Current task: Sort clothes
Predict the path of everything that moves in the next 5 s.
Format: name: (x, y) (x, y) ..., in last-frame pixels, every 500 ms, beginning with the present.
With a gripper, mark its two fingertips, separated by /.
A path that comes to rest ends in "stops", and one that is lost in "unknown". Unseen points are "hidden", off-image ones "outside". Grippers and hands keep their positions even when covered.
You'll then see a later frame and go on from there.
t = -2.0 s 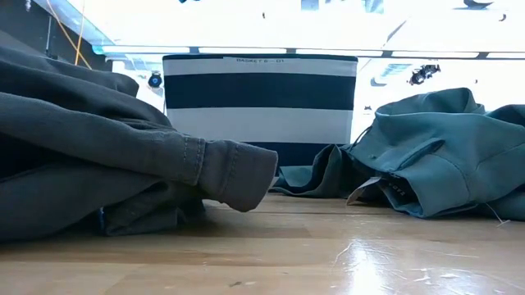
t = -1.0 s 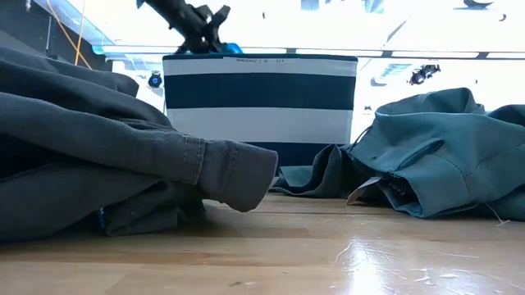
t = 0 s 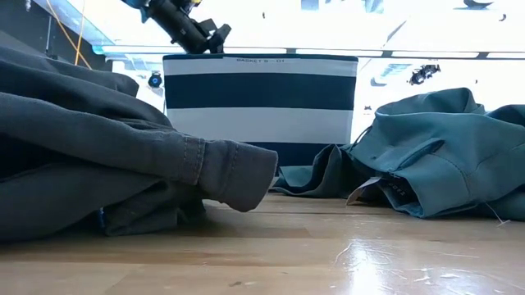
dark gray cargo shorts: (94, 147) (94, 147) (94, 147) (94, 147) (94, 147) (94, 147) (94, 149) (102, 145) (115, 135) (148, 127) (145, 129)
left gripper: (207, 84)/(235, 75) outside outside outside outside outside (0, 115)/(87, 131) (37, 96)/(96, 105) (98, 64)/(112, 61) outside outside

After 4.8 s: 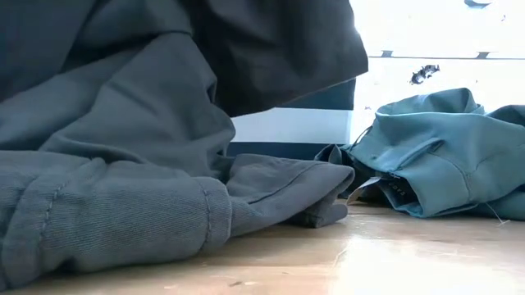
dark gray cargo shorts: (146, 127) (144, 131) (160, 131) (201, 147) (234, 160) (234, 160) (233, 159) (229, 158) (226, 156) (230, 135) (238, 143)
left gripper: outside outside outside outside (10, 25)/(47, 51) (0, 81)/(10, 82) (3, 106)/(8, 108) (20, 84)/(29, 83) (37, 61)/(49, 57) (115, 20)/(125, 16) (152, 12)/(162, 10)

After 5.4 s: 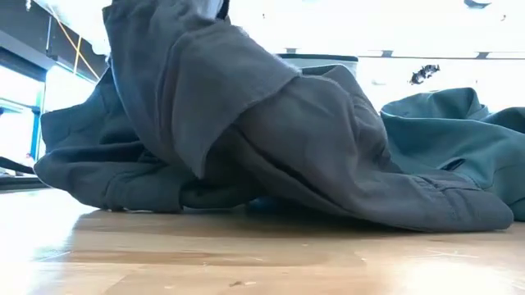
dark gray cargo shorts: (242, 135) (244, 135) (246, 133) (245, 133) (244, 134) (262, 102) (316, 86) (319, 86) (320, 86) (324, 88) (273, 105)

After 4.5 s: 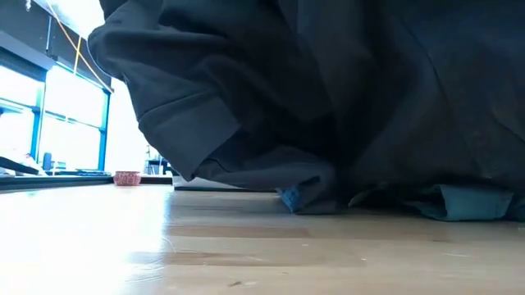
dark gray cargo shorts: (324, 88) (273, 105) (223, 122) (172, 139) (213, 139) (238, 139) stops

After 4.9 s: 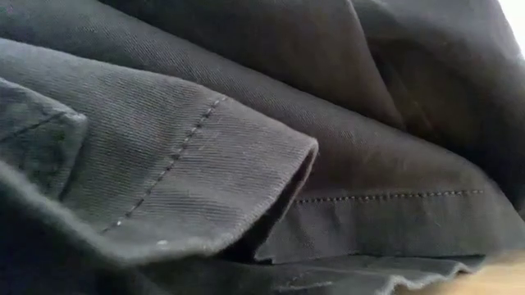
dark gray cargo shorts: (236, 141) (236, 144) (245, 147) (270, 147) (277, 147) (262, 147) (262, 147) (278, 132) (282, 107) (269, 66) (264, 57)

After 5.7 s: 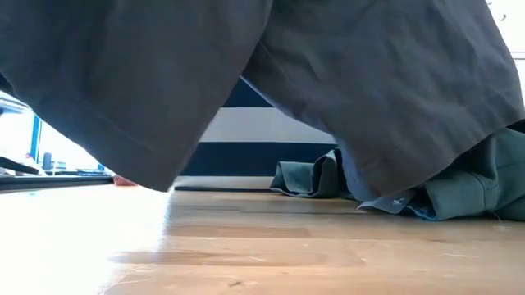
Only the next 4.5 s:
dark gray cargo shorts: (258, 57) (251, 65) (249, 73) (258, 89) (276, 104) (284, 110) (283, 101) (263, 78) (244, 82) (225, 85)

